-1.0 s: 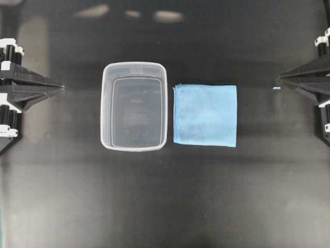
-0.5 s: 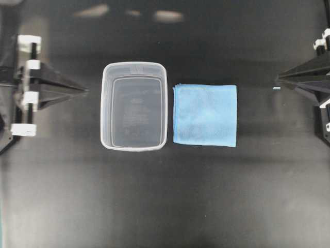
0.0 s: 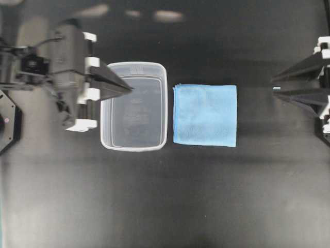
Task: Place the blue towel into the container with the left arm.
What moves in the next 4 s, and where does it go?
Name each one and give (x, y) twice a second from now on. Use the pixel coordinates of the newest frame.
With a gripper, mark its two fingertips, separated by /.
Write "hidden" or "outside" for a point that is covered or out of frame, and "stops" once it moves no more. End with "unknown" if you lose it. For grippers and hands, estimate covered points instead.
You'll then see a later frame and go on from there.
blue towel: (205, 115) (205, 115) (205, 115) (205, 116) (206, 116) (203, 105) (157, 98) (136, 95) (135, 97)
robot's left gripper: (128, 86)/(129, 91) (172, 70)/(173, 110) (208, 87)/(209, 121) (206, 104)/(206, 135) (204, 122)/(204, 128) (212, 102)/(212, 108) (149, 85)/(149, 91) (136, 89)/(136, 95) (135, 90)/(135, 96)
robot's right gripper: (276, 97)/(274, 76) (291, 102)/(286, 60) (306, 98)/(300, 55) (320, 94)/(313, 50) (319, 95)/(313, 51) (314, 99)/(308, 56) (313, 100)/(307, 57) stops

